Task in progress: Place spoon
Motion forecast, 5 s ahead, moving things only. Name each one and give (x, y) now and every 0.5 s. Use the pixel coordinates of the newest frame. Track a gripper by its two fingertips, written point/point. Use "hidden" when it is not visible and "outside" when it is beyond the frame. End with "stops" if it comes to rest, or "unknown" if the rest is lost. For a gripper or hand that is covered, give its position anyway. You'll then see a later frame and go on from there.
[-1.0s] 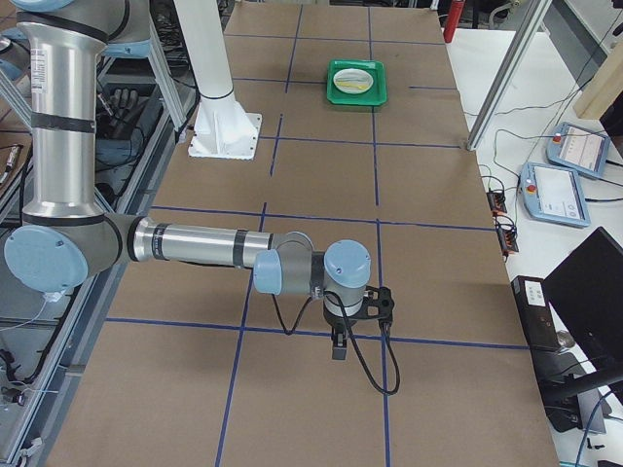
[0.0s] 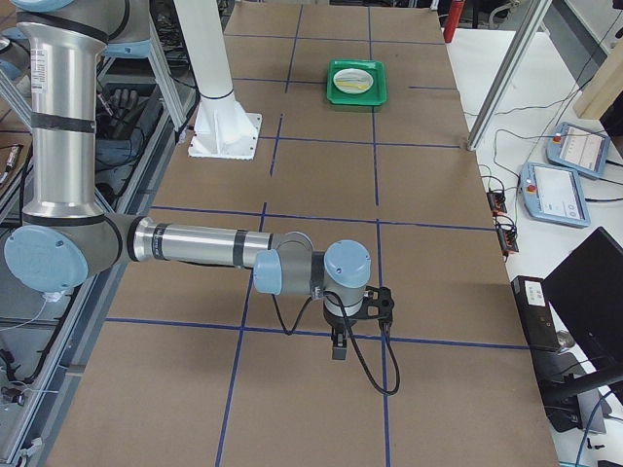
right gripper: outside outside (356, 12)/(356, 10) (355, 35)/(355, 33) (353, 58)/(353, 55) (351, 78)/(351, 76) (350, 84)/(350, 81) stops

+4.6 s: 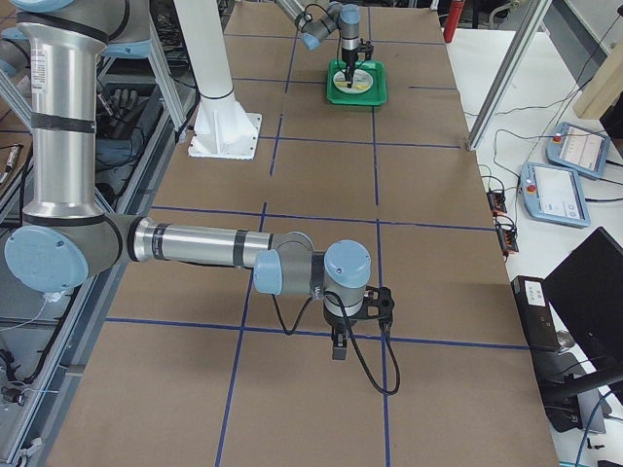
right gripper: (349, 88)/(349, 86) (352, 85)/(352, 83) (355, 83)/(355, 81) (354, 86)/(354, 84) (351, 94)/(351, 93) (351, 98)/(351, 97) (354, 99)/(354, 96) (356, 84)/(356, 81) (357, 53)/(357, 50) (358, 23)/(358, 20) outside

